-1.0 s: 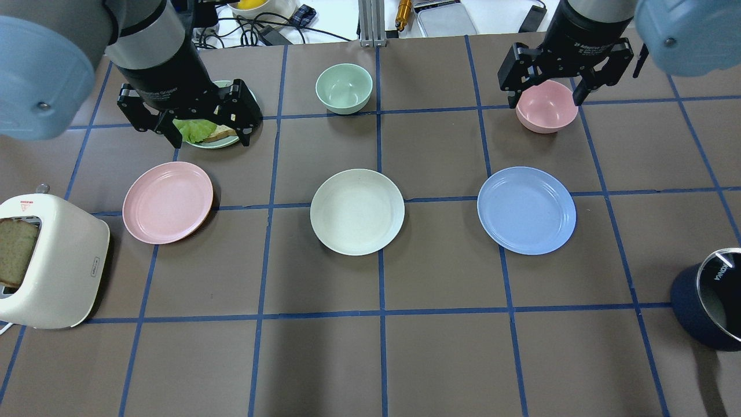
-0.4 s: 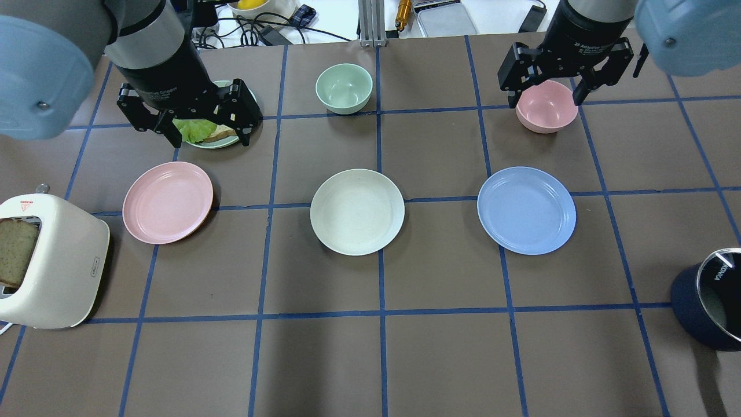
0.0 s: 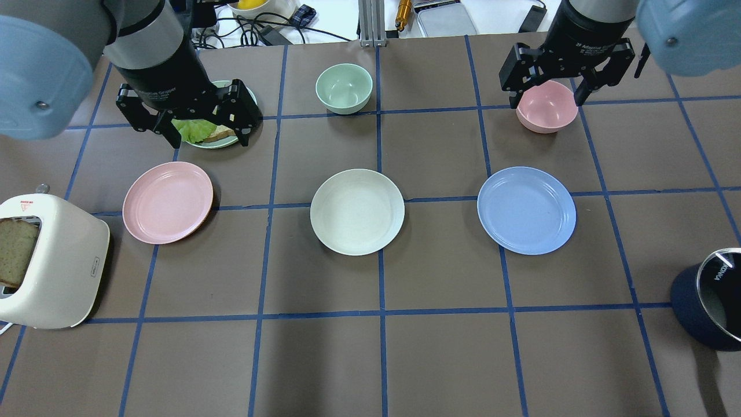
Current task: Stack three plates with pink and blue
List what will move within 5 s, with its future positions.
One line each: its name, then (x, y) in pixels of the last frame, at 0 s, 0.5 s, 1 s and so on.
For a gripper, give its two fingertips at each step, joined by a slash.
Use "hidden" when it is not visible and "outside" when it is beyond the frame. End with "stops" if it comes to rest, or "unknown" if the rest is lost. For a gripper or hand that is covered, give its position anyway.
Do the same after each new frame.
pink plate: (168, 203) (168, 203) (168, 203) (169, 202) (171, 202) (174, 201) (178, 199) (195, 195) (280, 204) (334, 210) (349, 211)
blue plate: (527, 210) (527, 210) (527, 210) (527, 210) (527, 210) (528, 210) (527, 201) (529, 194) (532, 185) (537, 177) (519, 172)
robot's left gripper: (182, 144)/(244, 142) (185, 144)/(245, 142) (183, 153)/(233, 147) (196, 178)/(236, 174) (203, 196)/(232, 195) (217, 195)/(219, 195) (221, 188)/(223, 188) (256, 181)/(258, 180) (334, 191)/(336, 191) (387, 196)/(389, 196) (391, 194)/(394, 194)
robot's right gripper: (516, 104)/(575, 103) (560, 119)/(617, 121) (573, 169)/(620, 174) (560, 188)/(601, 195) (553, 193)/(590, 200) (556, 199)/(577, 203) (565, 200)/(569, 201) (571, 190)/(574, 190) (576, 184)/(578, 184) (581, 174)/(583, 174) (583, 170)/(585, 170)

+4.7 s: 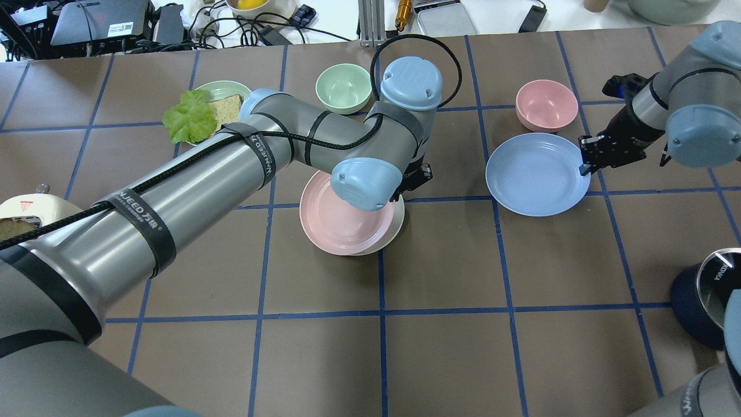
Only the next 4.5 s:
blue plate: (538, 174) (504, 171) (469, 169) (434, 167) (403, 179) (373, 191) (362, 204) stops
robot's left gripper: (391, 197)/(393, 197) (382, 186)/(396, 184) (313, 149)/(361, 147) (240, 135)/(295, 132) (198, 149)/(255, 142) (189, 151)/(247, 143) stops
robot's right gripper: (582, 173)/(584, 173) (583, 166)/(585, 166) (560, 163)/(562, 163) (484, 165)/(486, 166) (430, 182)/(433, 183) (416, 194)/(418, 195) (403, 187)/(424, 192) (429, 138)/(473, 145) (482, 128)/(536, 128) (497, 114)/(557, 111)

